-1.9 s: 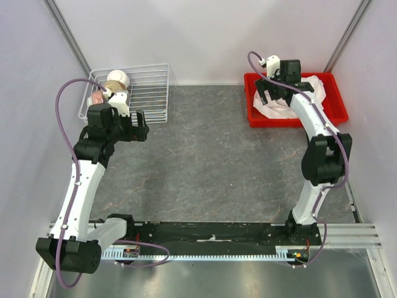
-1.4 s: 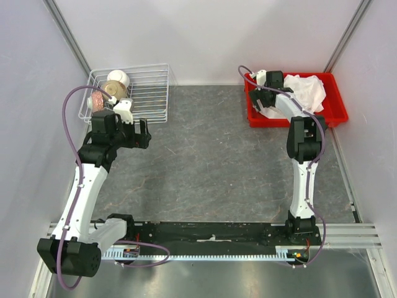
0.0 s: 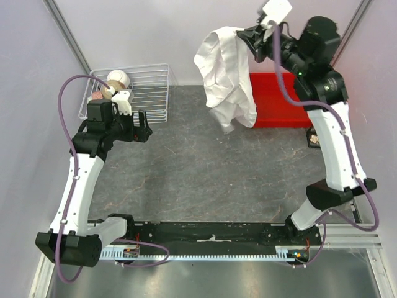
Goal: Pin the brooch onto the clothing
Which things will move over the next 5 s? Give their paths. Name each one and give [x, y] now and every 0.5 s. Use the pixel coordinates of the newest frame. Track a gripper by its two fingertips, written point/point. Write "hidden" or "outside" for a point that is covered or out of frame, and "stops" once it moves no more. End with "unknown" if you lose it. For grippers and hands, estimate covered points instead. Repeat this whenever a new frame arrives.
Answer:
white long-sleeved shirt: [226, 79] [220, 116] [214, 154] [208, 188] [208, 188] [208, 185] [210, 172] [217, 182] stops
robot's left gripper: [130, 129]/[151, 131] [135, 127]/[154, 132] [152, 154]/[164, 166] [174, 146]/[181, 152] [188, 148]/[194, 153] [190, 152]/[190, 152] [183, 137]/[183, 137] [180, 177]/[179, 193] [199, 173]/[197, 178] [209, 168]/[206, 173] [209, 168]/[206, 173]
robot's right gripper: [240, 30]/[240, 30] [239, 46]/[241, 43] [232, 139]/[243, 128] [254, 158]/[262, 147] [252, 156]/[260, 145] [249, 149]/[249, 149] [254, 115]/[254, 115] [260, 131]/[260, 131] [260, 136]/[260, 136] stops

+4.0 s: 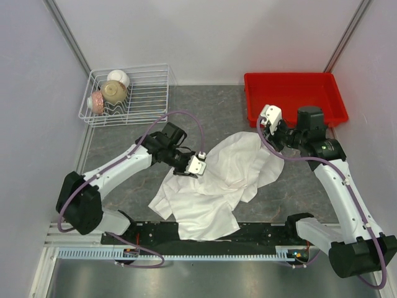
white long-sleeved shirt: [217, 183] [217, 183] [217, 183] [217, 178] [210, 123] [212, 128] [215, 139] [217, 150] [219, 156] stops
robot's left gripper: [200, 172]/[198, 177] [209, 168]/[206, 173] [208, 168]/[205, 173] [188, 138]/[188, 138] [142, 86]/[142, 86] [100, 110]/[100, 110] [98, 76]/[98, 76] [148, 80]/[149, 81] [147, 101]/[156, 107] [176, 148]/[180, 154] [179, 161]/[183, 164]
robot's right gripper: [260, 136]/[260, 136] [260, 137]/[260, 137] [261, 137]/[261, 137] [267, 125]/[267, 125] [283, 51]/[283, 51] [318, 62]/[318, 62] [335, 41]/[335, 41] [261, 66]/[266, 63] [260, 94]/[277, 85] [266, 165]/[278, 155] [252, 176]/[260, 165]

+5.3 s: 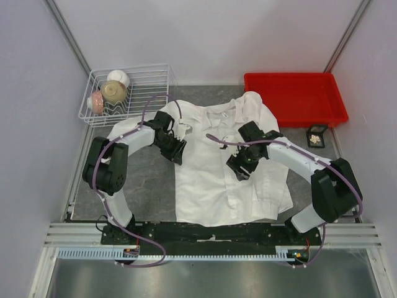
white long-sleeved shirt: [220, 158] [216, 158] [213, 157] [206, 163] [205, 166] stops
robot's left gripper: [177, 160]/[181, 163] [130, 137]/[138, 139] [113, 154]/[119, 154] [97, 167]/[104, 168] [114, 153]/[121, 155] [96, 167]/[101, 167] [93, 167]/[101, 167] [127, 142]/[136, 148] [150, 157]/[157, 162] stops
robot's right gripper: [239, 179]/[245, 168] [208, 177]/[212, 167] [184, 181]/[186, 173] [169, 189]/[171, 180] [184, 194]/[186, 184] [198, 176]/[204, 164] [223, 166]/[231, 155] [239, 172]/[248, 160] [234, 199]/[239, 184] [236, 194]/[237, 192] [247, 171]/[247, 171]

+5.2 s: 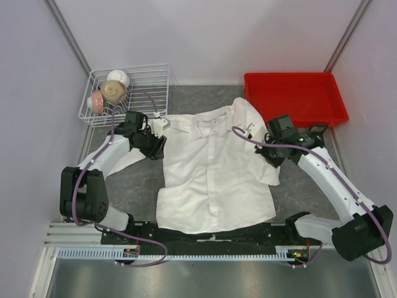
white long-sleeved shirt: [206, 167] [209, 166] [210, 165] [211, 163] [211, 162] [210, 161] [211, 157] [211, 155] [207, 157] stops
robot's left gripper: [157, 152]/[163, 157] [162, 159]/[166, 163] [167, 146]/[173, 151] [197, 112]/[203, 121] [212, 114]/[215, 122] [211, 111]/[211, 111] [198, 101]/[198, 101] [195, 92]/[195, 92] [191, 93]/[191, 93] [189, 93]/[189, 93] [188, 96]/[188, 96]
robot's right gripper: [268, 161]/[268, 161] [326, 155]/[326, 155] [339, 141]/[339, 141] [345, 123]/[345, 123] [339, 103]/[339, 103] [342, 84]/[342, 84] [341, 71]/[341, 71] [340, 66]/[340, 66] [316, 79]/[331, 74] [327, 82]/[342, 76] [289, 97]/[300, 93]

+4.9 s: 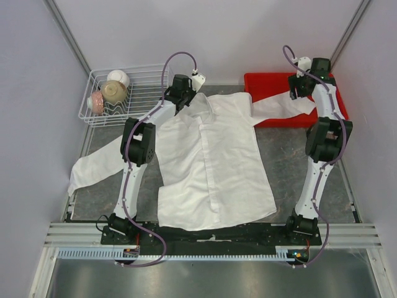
robot's right gripper: [292, 96]/[304, 92] [290, 102]/[298, 100] [290, 105]/[297, 103] [298, 104]/[298, 104] [303, 100]/[307, 99] [304, 100]/[305, 100] [298, 103]/[304, 102] [300, 106]/[303, 105] [305, 105]/[305, 105] [323, 95]/[323, 95] [316, 98]/[326, 94]

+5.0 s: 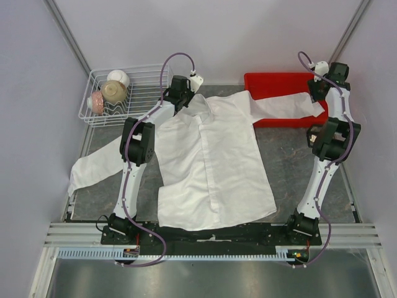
robot's right gripper: [313, 99]/[324, 95] [299, 109]/[309, 107] [305, 104]/[309, 103] [302, 102]/[312, 101] [300, 104]/[309, 103] [308, 102]/[310, 101] [304, 103]/[312, 102] [301, 105]/[307, 105] [307, 106]/[308, 105] [310, 106]/[310, 106] [326, 95]/[326, 95]

